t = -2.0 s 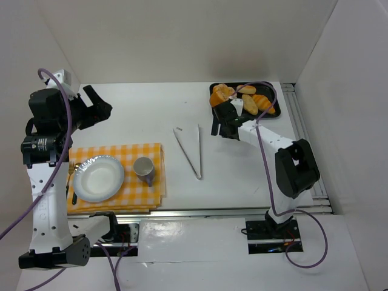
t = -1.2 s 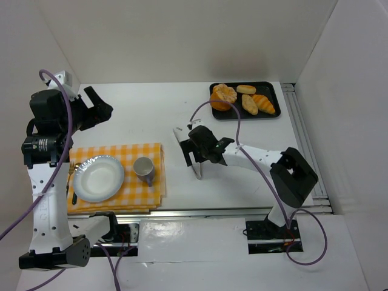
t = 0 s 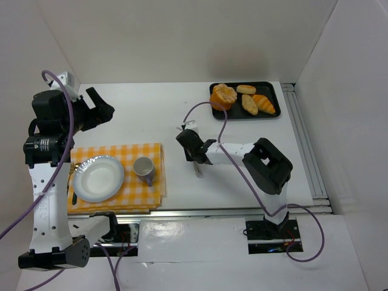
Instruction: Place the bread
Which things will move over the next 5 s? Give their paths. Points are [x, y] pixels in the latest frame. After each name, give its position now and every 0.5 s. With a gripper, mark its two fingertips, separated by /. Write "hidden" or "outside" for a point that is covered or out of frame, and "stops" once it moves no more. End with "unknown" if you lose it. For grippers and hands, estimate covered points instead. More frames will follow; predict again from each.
metal tongs: [192, 150] [237, 95] [252, 98] [265, 101] [265, 104] [264, 106] [264, 108] [265, 102] [263, 98] [214, 96] [154, 128]
striped croissant: [264, 104] hidden hidden [264, 104] [264, 104] [264, 104] [263, 103] [262, 92] [255, 87] [199, 80] [130, 117]
robot's left gripper: [91, 115]/[113, 108] [91, 115]/[113, 108] [91, 115]/[113, 108] [91, 115]/[113, 108] [92, 115]/[113, 108] [92, 114]/[113, 107] [92, 114]/[113, 107] [93, 115]/[114, 108] [93, 115]/[114, 108] [89, 114]/[111, 107] [83, 111]/[105, 104]
robot's right gripper: [190, 154]/[193, 153] [234, 99]/[236, 100] [252, 101]/[260, 105] [261, 103]/[270, 109] [262, 108]/[271, 113] [260, 110]/[269, 114] [260, 112]/[263, 113] [263, 104]/[265, 105] [259, 100]/[261, 102] [221, 87]/[223, 87] [137, 138]/[139, 137]

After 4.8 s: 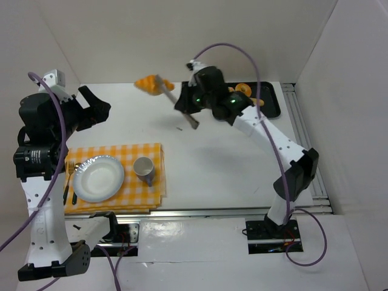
metal tongs: [176, 102] [131, 156] [110, 179] [130, 147] [212, 113] [236, 104] [240, 102] [242, 100] [247, 95] [185, 105] [139, 136]
striped croissant: [154, 85] [104, 152] [86, 181] stops
large round orange bread: [222, 97] [222, 97] [222, 97] [222, 97] [222, 97] [222, 97] [222, 97] [225, 96] [230, 90] [158, 104] [108, 143]
robot's left gripper: [86, 111]/[109, 104] [78, 109]/[102, 101] [77, 111]/[101, 103] [77, 112]/[100, 103] [79, 111]/[102, 102] [82, 110]/[104, 102] stops
robot's right gripper: [175, 107]/[178, 107] [115, 173]/[117, 171] [113, 185]/[119, 181] [126, 158]/[136, 151] [219, 106]/[231, 107] [242, 104]/[252, 110] [239, 102]/[245, 107] [240, 104]/[244, 108] [247, 97]/[248, 98] [194, 100]/[196, 100] [136, 140]/[138, 140]

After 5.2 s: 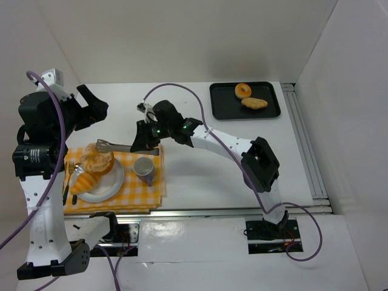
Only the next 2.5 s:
metal tongs: [127, 149] [133, 156] [142, 141] [194, 132] [202, 150] [202, 150]
robot's right gripper: [132, 150]/[134, 149] [135, 160]/[140, 159] [139, 142]/[147, 140] [194, 137]/[205, 136] [196, 145]/[215, 142] [224, 122]/[243, 127]

